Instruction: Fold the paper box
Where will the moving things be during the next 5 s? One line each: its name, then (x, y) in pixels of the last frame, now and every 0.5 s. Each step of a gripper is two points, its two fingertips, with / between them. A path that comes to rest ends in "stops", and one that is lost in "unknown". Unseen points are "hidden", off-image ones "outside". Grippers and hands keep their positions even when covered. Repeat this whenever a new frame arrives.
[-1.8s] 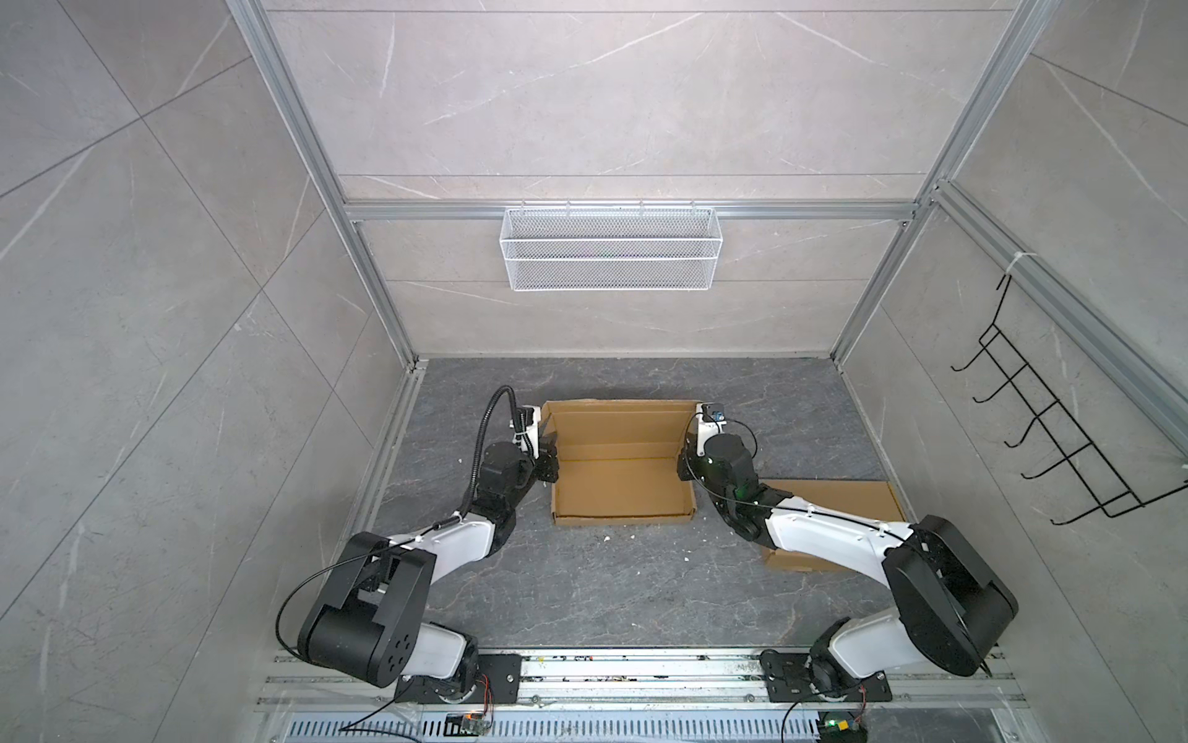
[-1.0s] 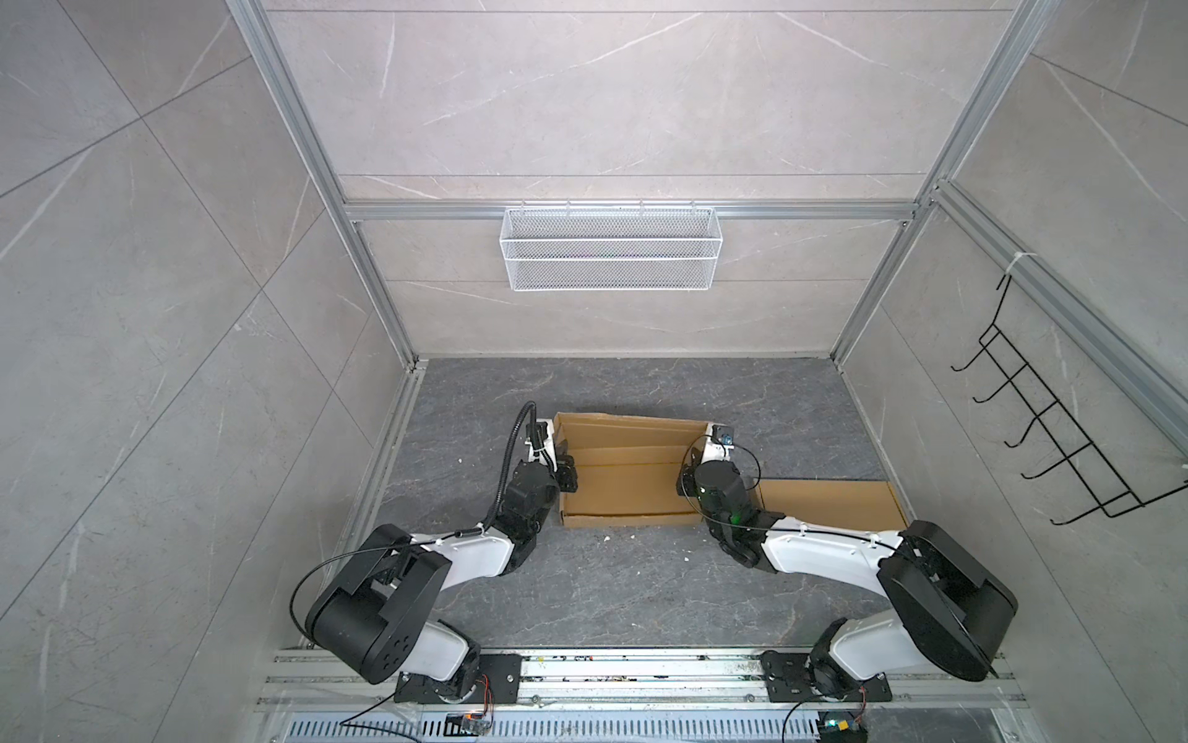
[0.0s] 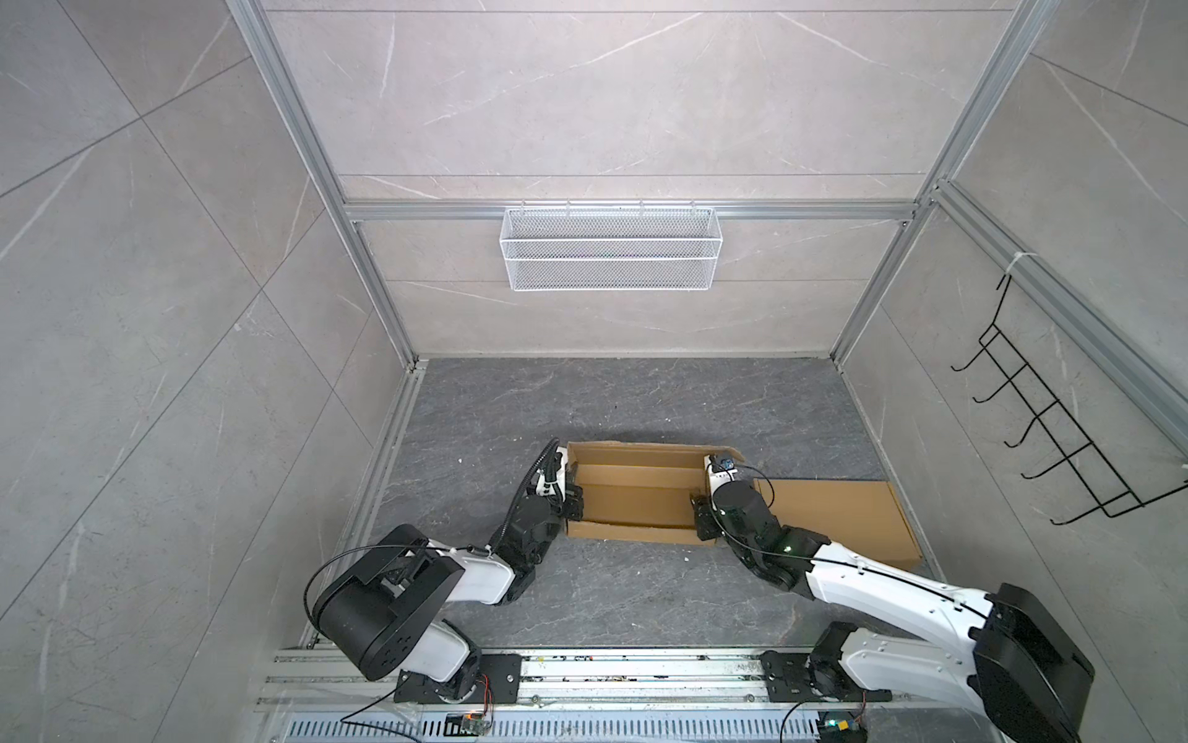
brown cardboard box: (644, 492) (644, 494) (644, 494) (644, 496) (643, 502) (640, 507) (641, 508) (642, 511) (642, 513) (632, 508) (623, 504)
left gripper: (570, 466)/(575, 466) (572, 468)/(577, 468) (572, 468)/(577, 468) (572, 469)/(577, 469) (564, 485)/(570, 486) (545, 494)/(553, 496) (547, 476)/(553, 479) (573, 480)/(576, 489) (588, 485)/(590, 495) (578, 489)/(580, 497) (559, 478)/(561, 490)
right gripper: (696, 496)/(704, 494) (698, 505)/(705, 502) (681, 487)/(690, 488) (667, 477)/(678, 481) (660, 491)/(671, 495) (654, 522)/(665, 525) (654, 535)/(665, 539) (662, 520)/(669, 526) (695, 511)/(698, 519) (686, 503)/(688, 512) (685, 484)/(687, 496)

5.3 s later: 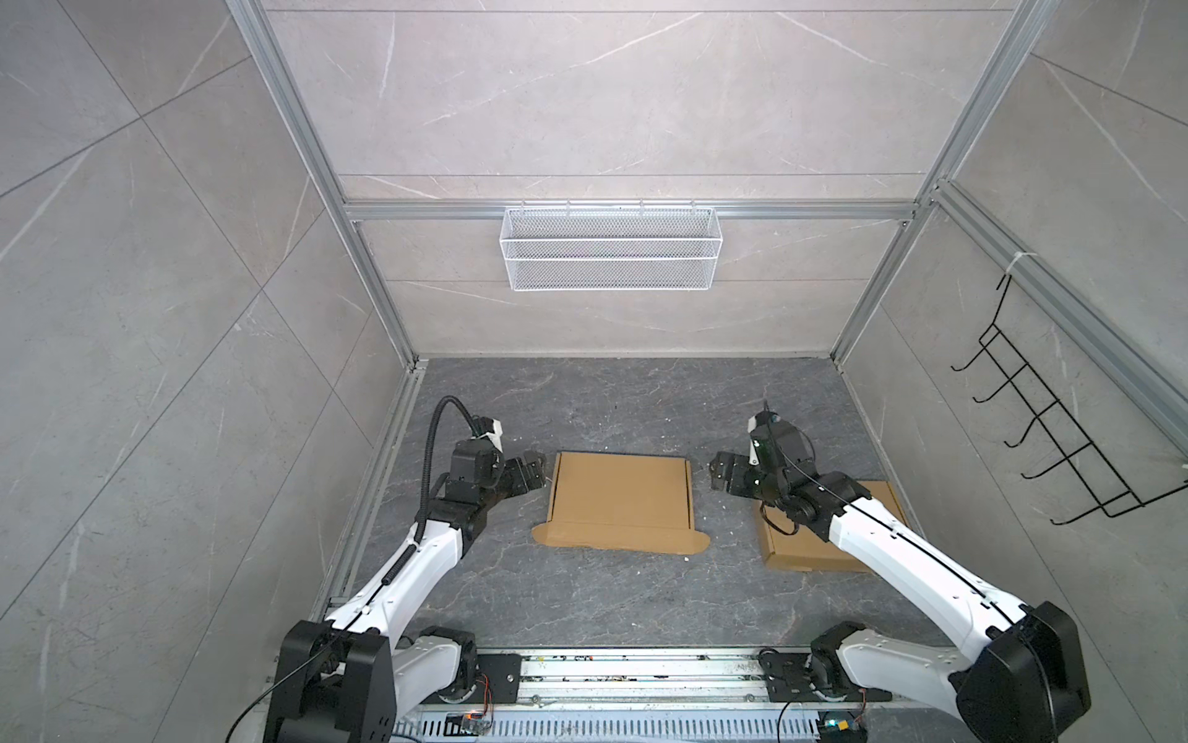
left gripper: (544, 459)/(546, 477) (551, 472)/(551, 483) (564, 472)/(562, 478) (560, 473)/(558, 479) (557, 472)/(555, 477) (557, 472)/(555, 477) (551, 467)/(549, 474) (545, 460)/(542, 472) (585, 494)/(579, 508) (596, 514)/(585, 521) (593, 512)/(579, 518)
right gripper: (711, 463)/(713, 481) (689, 480)/(691, 487) (676, 489)/(679, 495) (675, 491)/(680, 500) (671, 494)/(685, 510) (658, 493)/(679, 512) (650, 489)/(674, 509) (650, 480)/(676, 507) (652, 476)/(677, 514) (655, 477)/(676, 513) (652, 489)/(671, 525)

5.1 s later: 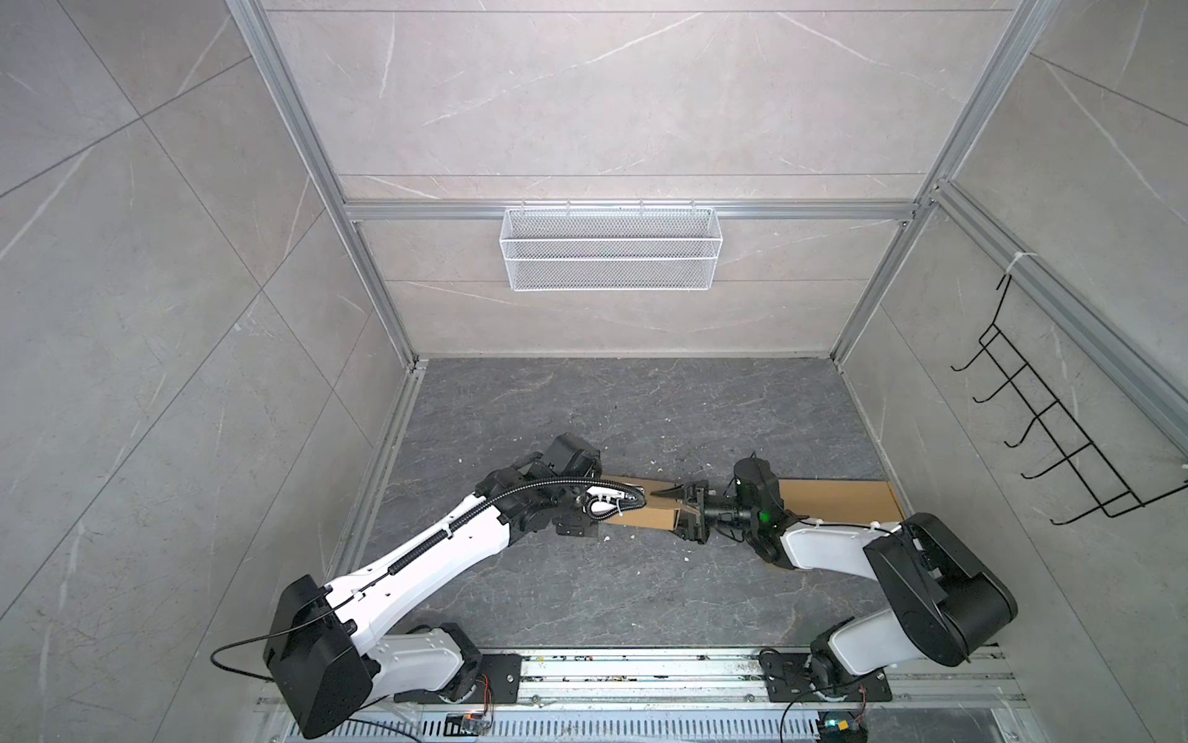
brown cardboard box: (614, 500) (612, 498) (610, 496) (608, 494) (607, 491) (604, 487) stops
left gripper: (592, 511)/(577, 516) (594, 514)/(579, 519) (596, 517)/(580, 522) (598, 518)/(581, 522) (599, 509)/(583, 515) (599, 499)/(584, 507) (596, 489)/(581, 496) (599, 484)/(582, 488) (603, 480)/(588, 483) stops
right gripper: (651, 492)/(670, 528) (653, 490)/(668, 526) (654, 488)/(666, 525) (655, 486)/(665, 524) (654, 482)/(665, 523) (656, 476)/(665, 519) (669, 459)/(670, 502) (687, 447)/(691, 486) (688, 454)/(692, 475) (686, 459)/(689, 466) (674, 459)/(676, 466)

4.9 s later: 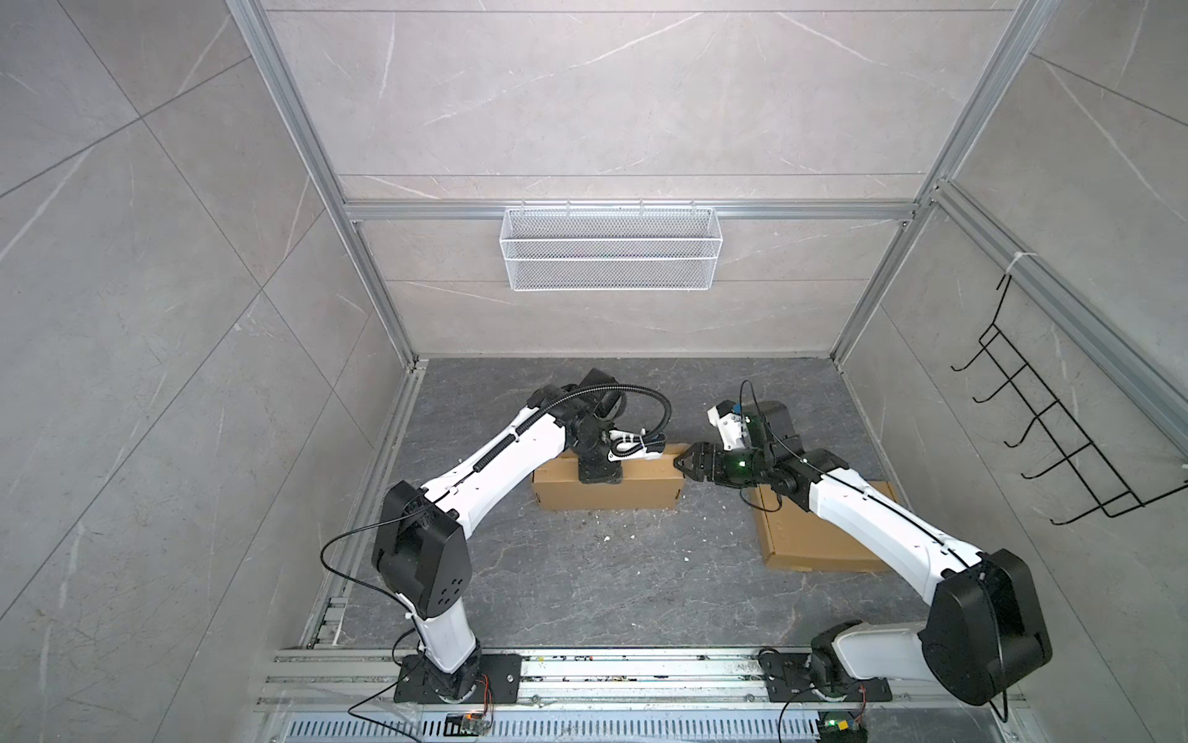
left gripper: (607, 477)/(592, 479) (609, 477)/(594, 479) (609, 477)/(594, 479) (609, 477)/(594, 479) (609, 477)/(594, 479) (609, 477)/(594, 479) (608, 476)/(593, 478) (582, 462)/(569, 466) (538, 445)/(532, 451) stops

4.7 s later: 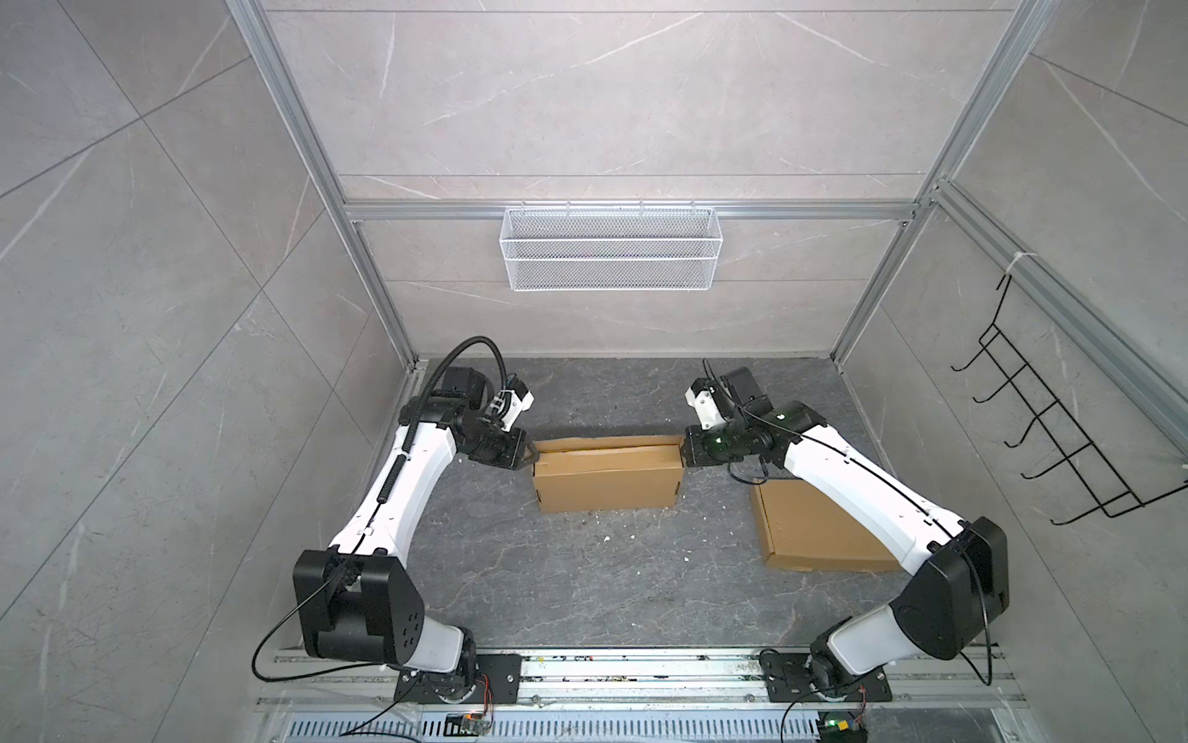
right gripper: (679, 450)/(681, 457) (679, 448)/(681, 456) (679, 447)/(681, 454) (678, 446)/(679, 453) (679, 445)/(681, 453) (687, 443)/(689, 450) (652, 455)/(659, 463) (620, 463)/(631, 468) (608, 476)/(620, 480) stops

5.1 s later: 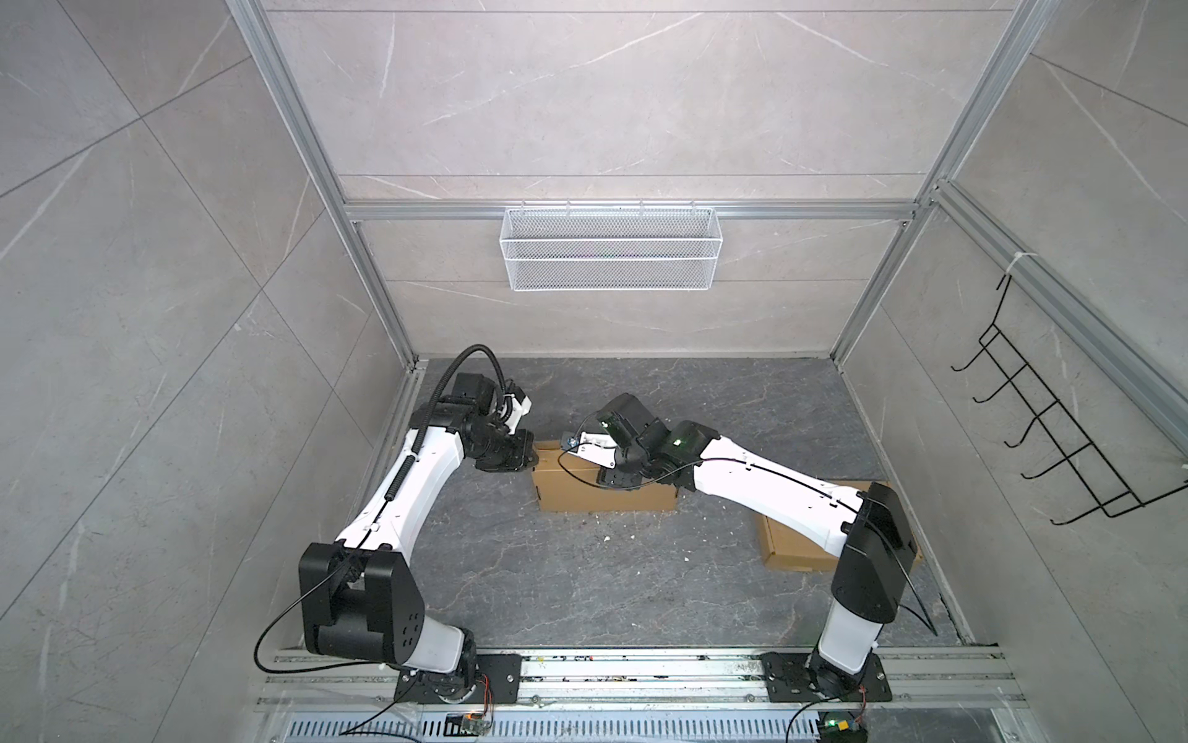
left gripper: (538, 453)/(537, 461) (538, 453)/(537, 461) (540, 453)/(538, 461) (540, 453)/(538, 461) (543, 454)/(541, 462) (541, 443)/(539, 450) (540, 421)/(536, 427) (545, 433)/(542, 438) (546, 441)/(544, 447) stops

